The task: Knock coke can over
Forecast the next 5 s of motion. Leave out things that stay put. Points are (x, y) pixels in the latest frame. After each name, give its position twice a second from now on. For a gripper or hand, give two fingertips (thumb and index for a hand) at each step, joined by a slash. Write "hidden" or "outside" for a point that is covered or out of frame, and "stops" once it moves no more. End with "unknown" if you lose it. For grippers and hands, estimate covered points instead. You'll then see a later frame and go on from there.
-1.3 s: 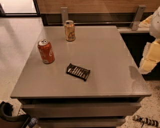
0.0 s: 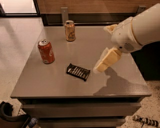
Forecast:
robot gripper: (95, 71)/(104, 28) (72, 69)/(88, 32) (61, 69)/(80, 32) (56, 66)/(77, 32) (53, 62)/(73, 34) (49, 61)/(69, 36) (43, 62)/(65, 36) (41, 63)/(62, 39) (41, 58)/(56, 41) (43, 55)/(53, 44) (43, 54)/(51, 44)

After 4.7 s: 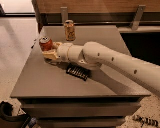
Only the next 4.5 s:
red coke can: (48, 49) (47, 49) (47, 47) (46, 45) (46, 43) (47, 48) (49, 53) (47, 55) (44, 57) (44, 57)
robot gripper: (43, 54)/(52, 44) (43, 54)/(51, 44) (43, 53)/(50, 43) (43, 51)/(49, 42) (44, 49)/(49, 41) (46, 55)/(50, 45) (48, 60)/(52, 50) (45, 62)/(49, 52) (43, 64)/(47, 54) (43, 64)/(47, 54)
human hand: outside (29, 19)/(31, 20) (4, 33)/(8, 35) outside outside outside outside outside outside outside

